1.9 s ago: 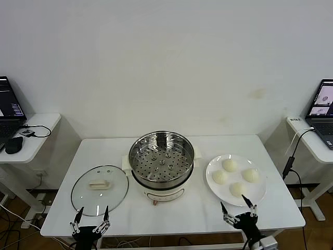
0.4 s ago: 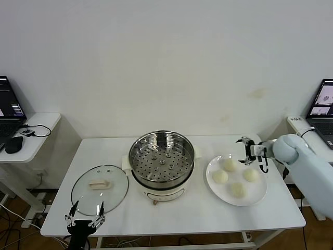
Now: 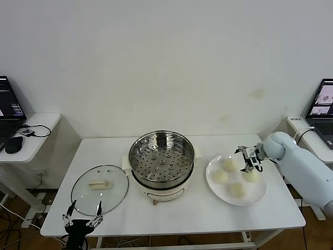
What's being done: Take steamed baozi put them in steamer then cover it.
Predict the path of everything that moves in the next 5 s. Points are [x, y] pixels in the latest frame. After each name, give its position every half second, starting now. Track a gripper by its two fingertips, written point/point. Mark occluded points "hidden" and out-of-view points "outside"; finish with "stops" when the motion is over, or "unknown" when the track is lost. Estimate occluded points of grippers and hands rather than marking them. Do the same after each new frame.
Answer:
white baozi: [230, 165] [230, 165] [230, 165] [231, 161] [228, 145] [197, 120] [161, 139] [157, 147] [160, 146] stops
robot's left gripper: [76, 201]/[101, 202] [75, 200]/[100, 201] [75, 200]/[99, 201] [75, 199]/[100, 200] [78, 196]/[102, 197] [76, 194]/[101, 195] [75, 193]/[99, 194] [75, 193]/[99, 194] [75, 192]/[100, 193] [75, 192]/[100, 193] [75, 190]/[99, 191]
robot's right gripper: [236, 154]/[240, 171] [234, 157]/[239, 173] [230, 158]/[234, 172] [231, 159]/[234, 169] [227, 138]/[230, 150] [194, 114]/[198, 127] [159, 134]/[167, 145] [154, 143]/[164, 151] [156, 142]/[167, 148] [155, 138]/[170, 147] [176, 125]/[188, 141]

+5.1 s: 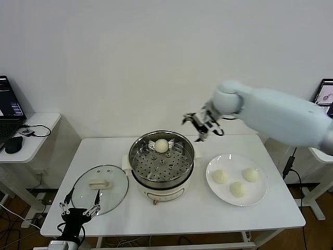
white baozi: [220, 177] [220, 177] [220, 177] [220, 177] [220, 176] [220, 171] [223, 149] [193, 135] [157, 147] [147, 154] [143, 158]
robot's left gripper: [74, 189]/[99, 191] [72, 188]/[97, 190] [70, 190]/[95, 191] [70, 191]/[95, 192] [71, 191]/[95, 192] [71, 190]/[96, 192] [74, 187]/[98, 189] [71, 186]/[96, 188] [66, 187]/[91, 188] stops
robot's right gripper: [185, 125]/[196, 142] [225, 143]/[232, 161] [226, 161]/[232, 179] [222, 170]/[228, 187] [220, 170]/[224, 185] [220, 169]/[223, 181] [223, 145]/[225, 157] [194, 129]/[195, 143] [160, 142]/[161, 155] [146, 149]/[146, 162] [147, 146]/[148, 164]

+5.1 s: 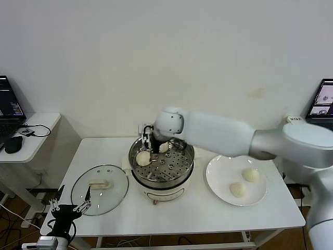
white baozi: [238, 190] [238, 190] [238, 190] [238, 190] [238, 189] [238, 189] [238, 180] [230, 156] [201, 141] [163, 153] [157, 166]
robot's left gripper: [64, 186]/[89, 187] [66, 185]/[91, 187] [68, 186]/[92, 188] [66, 187]/[91, 189] [64, 188]/[89, 189] [64, 188]/[88, 189] [64, 187]/[88, 188] [64, 184]/[89, 186] [61, 184]/[87, 185] [57, 183]/[83, 184] [58, 183]/[84, 184]
robot's right gripper: [150, 143]/[151, 162] [188, 136]/[194, 155] [232, 153]/[239, 172] [245, 175]/[252, 194] [242, 179]/[248, 198] [236, 181]/[241, 197] [236, 178]/[240, 192] [234, 149]/[237, 164] [199, 128]/[203, 143] [162, 146]/[169, 159] [151, 161]/[163, 171]

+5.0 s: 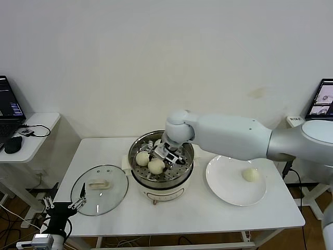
white baozi: [251, 175] [251, 175] [251, 175] [251, 175] [251, 175] [251, 175] [251, 174] [250, 170] [228, 154] [200, 135] [174, 147]
robot's right gripper: [151, 161]/[163, 171] [152, 167]/[167, 176] [158, 151]/[174, 164] [206, 140]/[215, 159] [247, 155]/[252, 173] [255, 163]/[258, 181] [251, 167]/[254, 182] [251, 168]/[252, 179] [241, 145]/[243, 157] [204, 129]/[204, 142] [178, 141]/[177, 154]

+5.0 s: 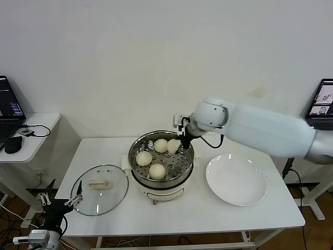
white baozi: [174, 146] [174, 153] [174, 154] stops
robot's left gripper: [55, 180]/[81, 181] [56, 180]/[82, 181] [55, 179]/[81, 180] [56, 179]/[82, 180] [56, 180]/[81, 181] [51, 174]/[76, 179] [75, 172]/[84, 185] [87, 175]/[92, 189] [93, 172]/[97, 185] [93, 171]/[97, 184] [94, 169]/[98, 182]
robot's right gripper: [178, 140]/[178, 153] [177, 148]/[176, 161] [178, 147]/[176, 162] [180, 138]/[177, 157] [190, 126]/[179, 143] [227, 128]/[207, 137] [278, 154]/[254, 156] [298, 170]/[272, 170] [302, 179]/[276, 178] [301, 182]/[275, 181] [300, 183]/[274, 182]

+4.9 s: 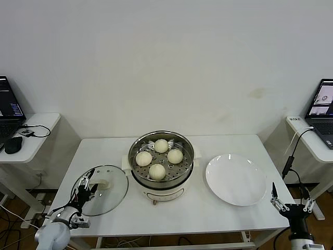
glass lid with cream handle: [100, 190] [99, 190] [98, 191] [94, 186] [83, 173] [77, 161] [105, 157] [129, 152] [151, 152] [160, 155] [162, 156]
robot's left gripper: [93, 169]/[97, 182] [95, 166]/[99, 179] [96, 170]/[98, 177] [95, 173]/[95, 174] [78, 162]/[79, 163] [72, 142]/[73, 143] [100, 137]/[101, 138] [124, 131]/[124, 132] [148, 131]/[148, 132] [158, 134]/[158, 135] [161, 136]/[161, 137]
robot's right gripper: [301, 183]/[274, 182] [299, 185]/[273, 184] [298, 185]/[272, 184] [294, 185]/[268, 184] [287, 183]/[262, 184] [283, 181]/[258, 182] [277, 181]/[252, 183] [267, 182]/[243, 185] [262, 184]/[240, 187] [260, 186]/[238, 189] [258, 186]/[236, 190]

